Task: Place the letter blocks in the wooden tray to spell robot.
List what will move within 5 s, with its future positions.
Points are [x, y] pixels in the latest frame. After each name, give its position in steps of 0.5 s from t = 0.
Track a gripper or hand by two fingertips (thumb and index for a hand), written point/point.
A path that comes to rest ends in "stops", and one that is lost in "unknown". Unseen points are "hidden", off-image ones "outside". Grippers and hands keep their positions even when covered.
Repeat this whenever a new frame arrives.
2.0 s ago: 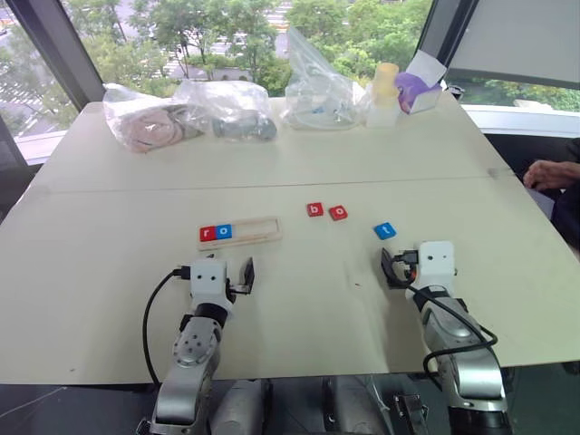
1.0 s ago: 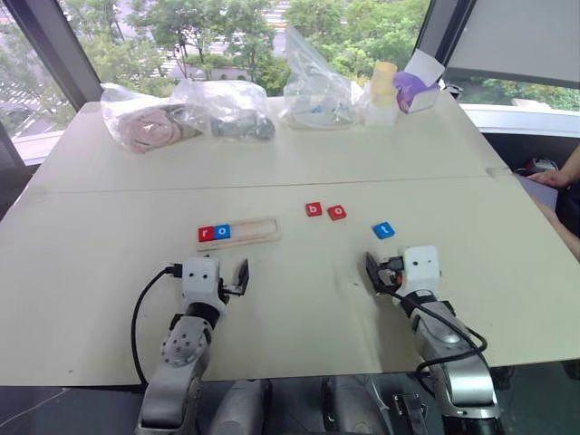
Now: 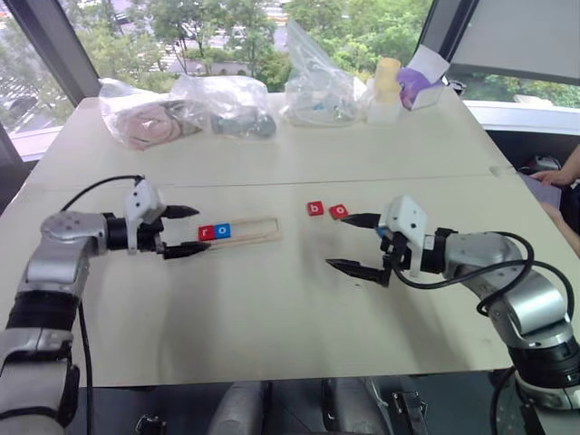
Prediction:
wooden tray: [239, 233] [237, 231] [237, 230] [237, 230] [253, 244] [288, 278] [298, 291] [295, 291] [290, 292] stops
red letter r block: [207, 234] [205, 232] [204, 231] [205, 233] [220, 247] [254, 276] [262, 288] [258, 289] [254, 290] stops
blue letter o block: [223, 231] [221, 229] [220, 228] [222, 229] [238, 243] [272, 275] [280, 288] [277, 288] [273, 289] [271, 289] [267, 290]
red letter b block: [314, 208] [313, 206] [313, 206] [313, 206] [314, 206] [316, 208] [315, 208] [311, 208] [306, 207] [304, 207] [299, 207]
left gripper: [200, 212]/[211, 245] [207, 217]/[215, 248] [208, 219]/[216, 250] [209, 221]/[217, 250] [225, 234]/[230, 263] [261, 262]/[262, 296] [268, 274]/[271, 311] [258, 272]/[264, 312] [223, 265]/[235, 303] [222, 263]/[237, 299] [221, 258]/[237, 294]
right gripper: [340, 219]/[324, 260] [332, 224]/[317, 266] [329, 227]/[314, 271] [331, 228]/[316, 271] [331, 225]/[316, 267] [327, 223]/[312, 266] [325, 220]/[309, 262] [319, 209]/[300, 245] [306, 188]/[282, 212] [305, 192]/[287, 212] [301, 198]/[294, 212]
human hand: [540, 182]/[529, 177] [536, 178]/[525, 174] [535, 177]/[524, 173] [534, 178]/[523, 174] [535, 179]/[525, 176] [542, 181]/[531, 178] [539, 181]/[528, 177] [531, 178]/[520, 175] [528, 173]/[517, 169] [526, 171]/[515, 169] [519, 168]/[507, 165]

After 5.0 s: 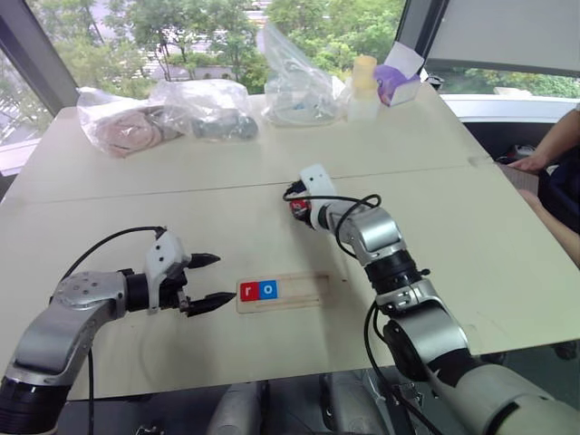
red letter b block: [299, 207] [316, 206] [376, 282] [378, 285] [379, 285] [373, 282] [325, 274] [295, 287] stops
left gripper: [221, 258]/[237, 294] [224, 258]/[239, 293] [231, 260]/[244, 298] [232, 251]/[245, 290] [233, 248]/[246, 286] [231, 249]/[244, 287] [232, 251]/[246, 289] [235, 265]/[246, 307] stops
right gripper: [301, 198]/[294, 212] [317, 198]/[309, 214] [384, 274]/[370, 289] [401, 262]/[377, 291] [376, 255]/[380, 296] [373, 271]/[374, 293] [325, 264]/[327, 285] [297, 275]/[295, 298] [293, 264]/[294, 307] [299, 253]/[297, 291] [308, 236]/[300, 272]
human hand: [519, 168]/[507, 165] [524, 170]/[513, 166] [527, 172]/[517, 169] [533, 175]/[521, 171] [533, 175]/[521, 171] [528, 175]/[517, 171] stops

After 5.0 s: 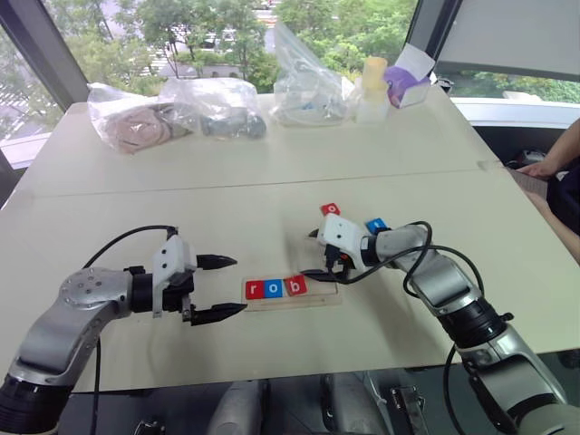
red letter o block: [331, 210] [331, 210] [329, 211] [328, 211] [350, 223] [378, 270] [384, 278] [383, 277] [373, 271] [323, 284] [314, 287]
left gripper: [238, 262]/[248, 304] [238, 260]/[249, 303] [238, 259]/[250, 301] [238, 257]/[250, 299] [242, 261]/[254, 305] [248, 257]/[259, 302] [255, 247]/[263, 293] [262, 241]/[273, 286] [260, 239]/[271, 283] [258, 253]/[267, 299] [251, 261]/[260, 308]
right gripper: [308, 236]/[300, 272] [306, 236]/[301, 275] [315, 224]/[308, 252] [325, 210]/[315, 227] [352, 216]/[341, 227] [381, 261]/[368, 271] [391, 239]/[374, 274] [381, 256]/[385, 297] [371, 261]/[372, 283] [322, 273]/[322, 295] [313, 276]/[312, 300]

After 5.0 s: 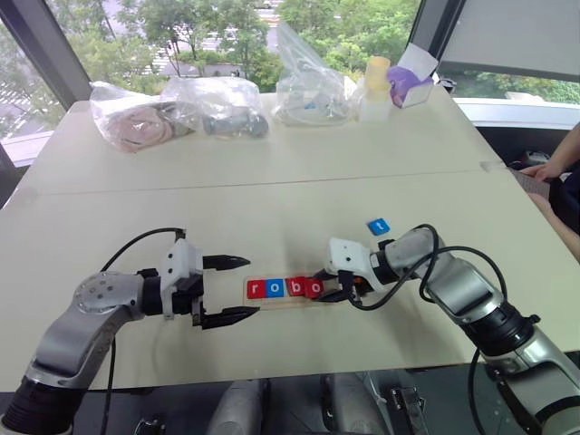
right gripper: [313, 276]/[312, 300] [314, 276]/[313, 299] [314, 273]/[313, 295] [313, 267]/[314, 296] [319, 245]/[318, 285] [328, 227]/[322, 264] [319, 238]/[317, 277] [318, 238]/[315, 277] [321, 235]/[316, 274] [333, 252]/[331, 293] [329, 250]/[325, 290]

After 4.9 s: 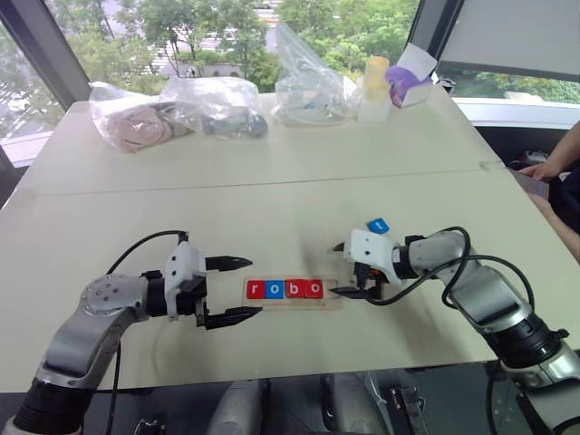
red letter b block: [295, 288] [285, 288] stops
red letter o block: [314, 288] [304, 289] stops
blue letter t block: [378, 227] [378, 227] [377, 227] [377, 227] [378, 226] [375, 281] [384, 286] [385, 286] [384, 284] [364, 284] [348, 283]
left gripper: [253, 263]/[264, 308] [253, 261]/[263, 306] [253, 260]/[263, 304] [255, 259]/[265, 303] [256, 259]/[266, 304] [265, 263]/[273, 308] [268, 262]/[276, 307] [265, 259]/[275, 304] [262, 256]/[273, 301] stops
right gripper: [332, 250]/[328, 290] [317, 251]/[314, 291] [345, 229]/[333, 261] [377, 212]/[357, 233] [381, 217]/[368, 227] [378, 271]/[366, 284] [389, 247]/[368, 276] [385, 256]/[376, 283] [378, 273]/[385, 295] [365, 275]/[362, 295] [351, 273]/[346, 294]

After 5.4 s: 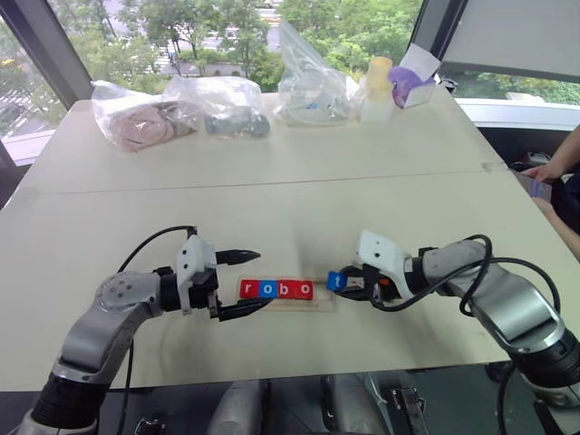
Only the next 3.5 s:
blue letter t block: [336, 281] [327, 285] [324, 287] [323, 290] stops
left gripper: [261, 255]/[273, 299] [263, 256]/[275, 301] [264, 258]/[275, 303] [263, 257]/[275, 302] [263, 257]/[275, 302] [262, 258]/[273, 303] [256, 261]/[268, 305] [243, 271]/[255, 314]
right gripper: [340, 271]/[334, 292] [330, 274]/[324, 295] [326, 277]/[322, 298] [323, 272]/[318, 307] [336, 256]/[329, 293] [344, 248]/[336, 285] [349, 246]/[342, 285] [357, 247]/[353, 289]

